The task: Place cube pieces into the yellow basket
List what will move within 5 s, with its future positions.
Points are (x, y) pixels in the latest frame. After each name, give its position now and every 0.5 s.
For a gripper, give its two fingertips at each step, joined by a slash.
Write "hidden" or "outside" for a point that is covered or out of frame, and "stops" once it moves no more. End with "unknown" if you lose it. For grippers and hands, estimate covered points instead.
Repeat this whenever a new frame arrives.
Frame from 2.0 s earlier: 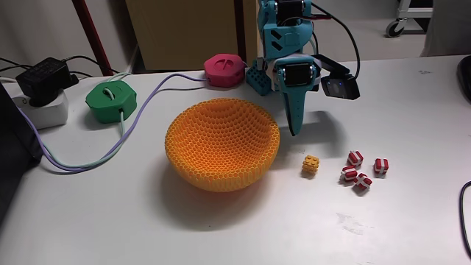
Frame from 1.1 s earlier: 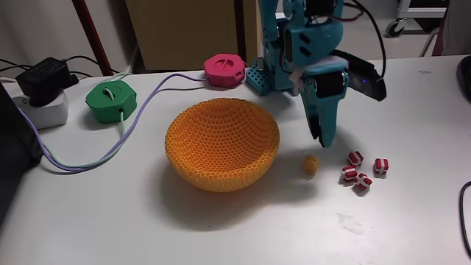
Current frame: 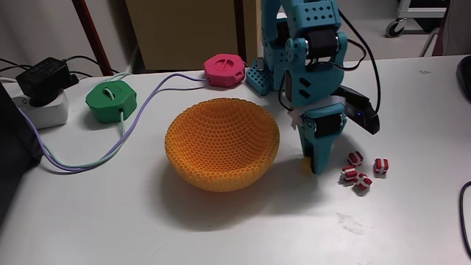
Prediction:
yellow cube: (308, 165) (238, 141) (224, 135) (220, 155) (223, 152) (223, 152) (223, 152) (223, 152) (228, 151) stops
red and white cube: (355, 158) (355, 158) (355, 158) (355, 158) (355, 158) (351, 150) (341, 130) hidden (217, 154) stops
teal robot gripper: (308, 163)/(317, 174) (241, 141)/(247, 149) (258, 136)/(269, 155) (335, 128)/(359, 141) (347, 143)/(369, 156) (345, 146)/(364, 157) (335, 130)/(350, 138) (244, 137)/(252, 144) (313, 136)/(335, 147) (338, 149)/(363, 163) (334, 171)/(352, 188)

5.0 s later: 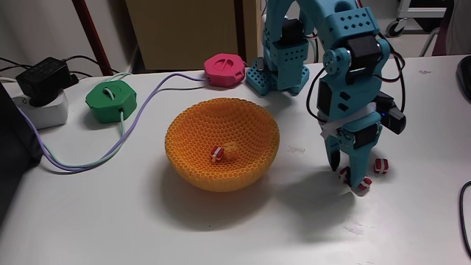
red and white cube: (347, 174) (292, 159) (238, 144) (218, 148) (228, 159) stops
red and white cube: (364, 183) (365, 181) (367, 179) (368, 178) (368, 178) (368, 178) (368, 178) (369, 178) (343, 167) (269, 155) (218, 161)
teal robot gripper: (334, 171)/(352, 188) (285, 157)/(299, 172) (237, 143)/(245, 155) (219, 142)/(226, 151) (254, 134)/(272, 151) (345, 145)/(369, 156) (352, 160)/(375, 173) (359, 173)/(379, 186) (338, 168)/(351, 177) (271, 148)/(281, 163) (276, 139)/(293, 160)

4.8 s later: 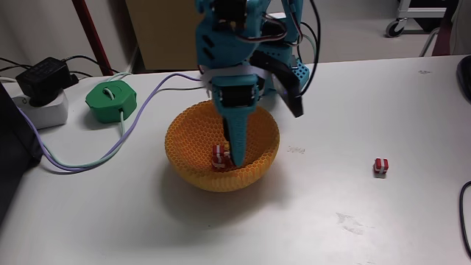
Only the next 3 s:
red and white cube: (380, 166) (380, 166) (380, 166) (381, 166) (379, 165) (288, 148) (220, 136)
teal robot gripper: (228, 142)/(238, 166) (348, 135)/(377, 151) (370, 149)/(389, 167) (375, 158)/(387, 174) (376, 164)/(384, 177) (286, 146)/(286, 158) (220, 133)/(213, 144)

